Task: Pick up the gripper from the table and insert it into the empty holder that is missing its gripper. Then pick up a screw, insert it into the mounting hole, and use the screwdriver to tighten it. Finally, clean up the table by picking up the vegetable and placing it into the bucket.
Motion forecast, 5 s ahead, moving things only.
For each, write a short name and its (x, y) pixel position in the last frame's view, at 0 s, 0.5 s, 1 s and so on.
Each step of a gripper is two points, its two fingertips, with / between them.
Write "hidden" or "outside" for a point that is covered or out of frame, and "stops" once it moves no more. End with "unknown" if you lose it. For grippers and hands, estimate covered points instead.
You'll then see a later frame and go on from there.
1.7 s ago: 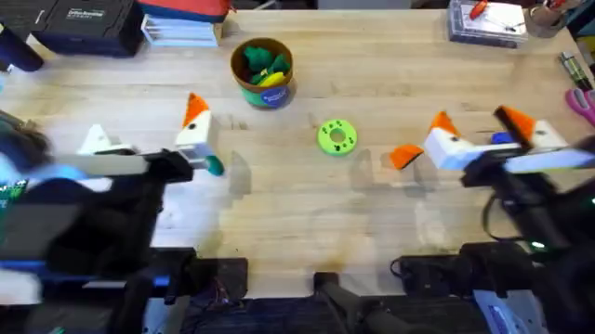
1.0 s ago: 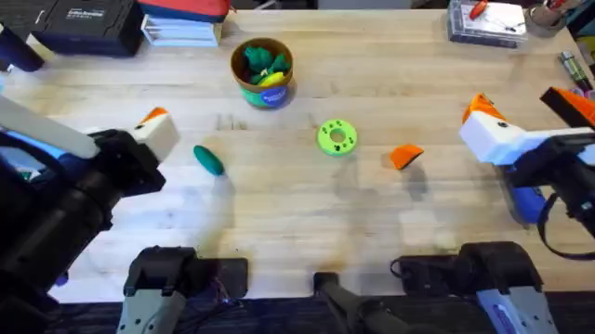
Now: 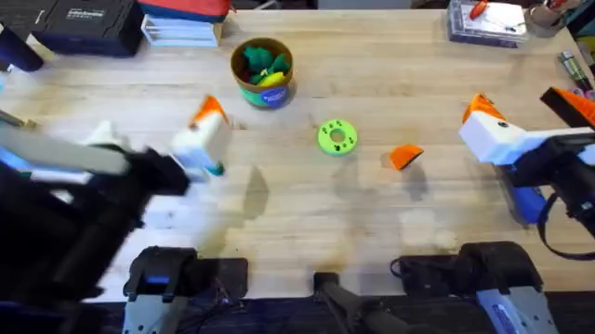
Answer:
orange gripper finger: (405, 156) (405, 156) (405, 156) (405, 156) (405, 156) (405, 156) (405, 156) (405, 156) (405, 156) (404, 158) (382, 160)
left gripper: (107, 121)/(210, 96) (172, 119)/(258, 120) (202, 119)/(281, 131) (217, 124)/(290, 150) (252, 138)/(312, 199) (269, 148)/(321, 227) (271, 150)/(322, 232) stops
right gripper: (482, 94)/(545, 91) (482, 94)/(545, 91) (482, 94)/(545, 91) (482, 94)/(545, 91) (482, 94)/(545, 91) (470, 100)/(529, 103) (437, 130)/(484, 131) (405, 157)/(444, 147) (395, 164)/(429, 150) (401, 161)/(418, 153) (386, 160)/(392, 159)

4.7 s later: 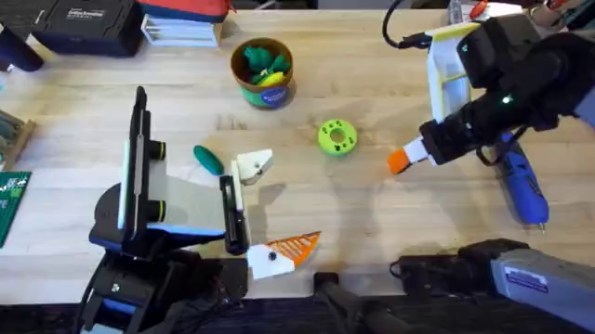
orange gripper finger: (403, 159) (368, 161) (333, 164) (310, 164) (297, 171) (295, 166) (281, 161) (270, 160) (266, 160) (269, 164) (272, 168)
left gripper: (271, 150)/(322, 232) (271, 150)/(322, 232) (271, 150)/(322, 232) (272, 150)/(322, 232) (272, 150)/(322, 233) (272, 150)/(322, 231) (266, 145)/(320, 222) (265, 144)/(319, 219) (270, 148)/(318, 216) (292, 162)/(320, 224) (304, 171)/(322, 231)
right gripper: (404, 159)/(412, 155) (373, 161)/(378, 162) (342, 162)/(345, 170) (324, 161)/(327, 171) (312, 164)/(316, 175) (311, 159)/(315, 171) (294, 157)/(298, 169) (280, 155)/(285, 168) (274, 154)/(279, 167) (272, 157)/(278, 168) (273, 149)/(287, 165)

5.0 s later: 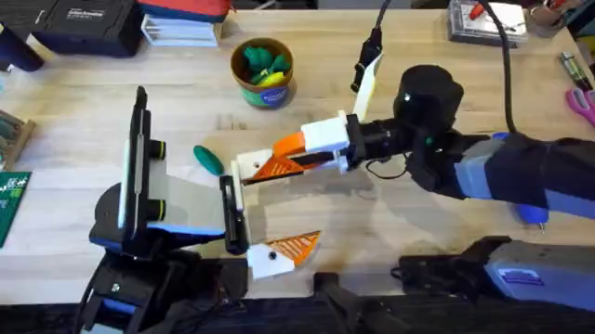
small black screw: hidden hidden (337, 148) (337, 148) hidden hidden hidden hidden hidden (294, 109) hidden
right gripper: (273, 149)/(287, 165) (293, 130)/(317, 146) (323, 105)/(361, 116) (322, 148)/(354, 135) (323, 157)/(350, 137) (327, 154)/(345, 140) (331, 152)/(341, 143) (334, 151)/(340, 146) (333, 139)/(337, 135) (299, 113)/(304, 109) (263, 146)/(269, 142)

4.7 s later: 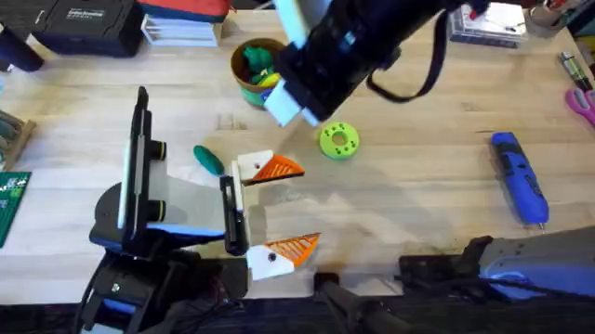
small black screw: (280, 125) hidden hidden hidden hidden hidden hidden hidden hidden (257, 165) (258, 174)
right gripper: (278, 124)/(284, 121) (253, 161)/(258, 157) (252, 168)/(258, 164) (253, 168)/(258, 164) (253, 169)/(258, 165) (253, 169)/(259, 165) (254, 169)/(259, 166) (254, 170)/(259, 166) (251, 175)/(278, 141) (290, 182)/(316, 143) (318, 205)/(340, 161)

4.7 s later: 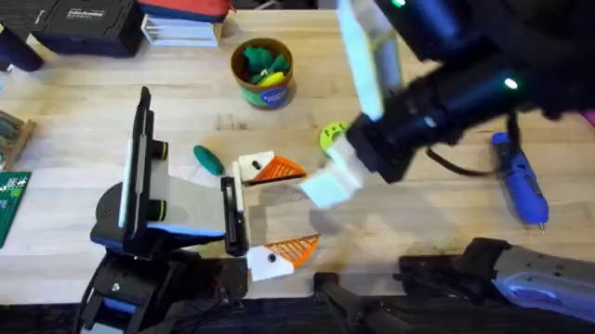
orange gripper finger: (274, 169) (279, 184) (284, 199) (279, 189) (273, 173) stops
small black screw: (257, 165) (259, 180) (261, 196) (258, 188) (253, 174) stops
blue electric screwdriver: (520, 179) (520, 179) (520, 179) (520, 179) (520, 179) (520, 179) (520, 179) (520, 179) (519, 179) (517, 177) (550, 124)
left gripper: (307, 174)/(321, 235) (310, 188)/(317, 219) (313, 201)/(313, 204) (309, 188)/(309, 191) (302, 169)/(303, 172) stops
right gripper: (311, 192)/(337, 151) (322, 214)/(342, 168) (333, 236)/(347, 185) (369, 177)/(397, 146) (472, 92)/(516, 91) (497, 148)/(552, 148) (490, 163)/(536, 160) (485, 162)/(531, 158) (496, 161)/(530, 160) (496, 157)/(530, 158) (543, 88)/(574, 97)

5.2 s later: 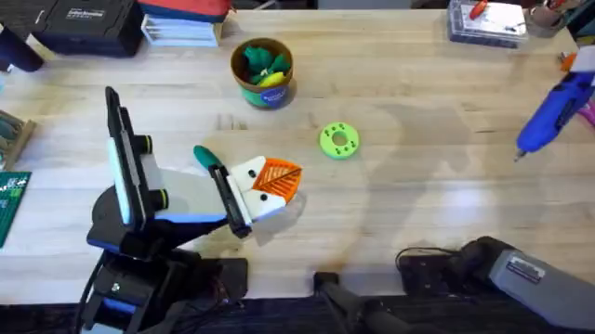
blue electric screwdriver: (563, 102) (470, 68) (391, 57) (320, 61) (262, 66) (256, 73) (249, 80) (245, 86) (246, 87) (246, 89) (243, 83)
right gripper: (562, 60)/(591, 72) (467, 39)/(494, 44) (381, 37)/(410, 28) (301, 49)/(333, 21) (236, 60)/(269, 17) (230, 71)/(258, 29) (224, 83)/(247, 41) (220, 92)/(238, 51) (221, 94)/(240, 53) (222, 96)/(242, 54) (218, 93)/(238, 49)

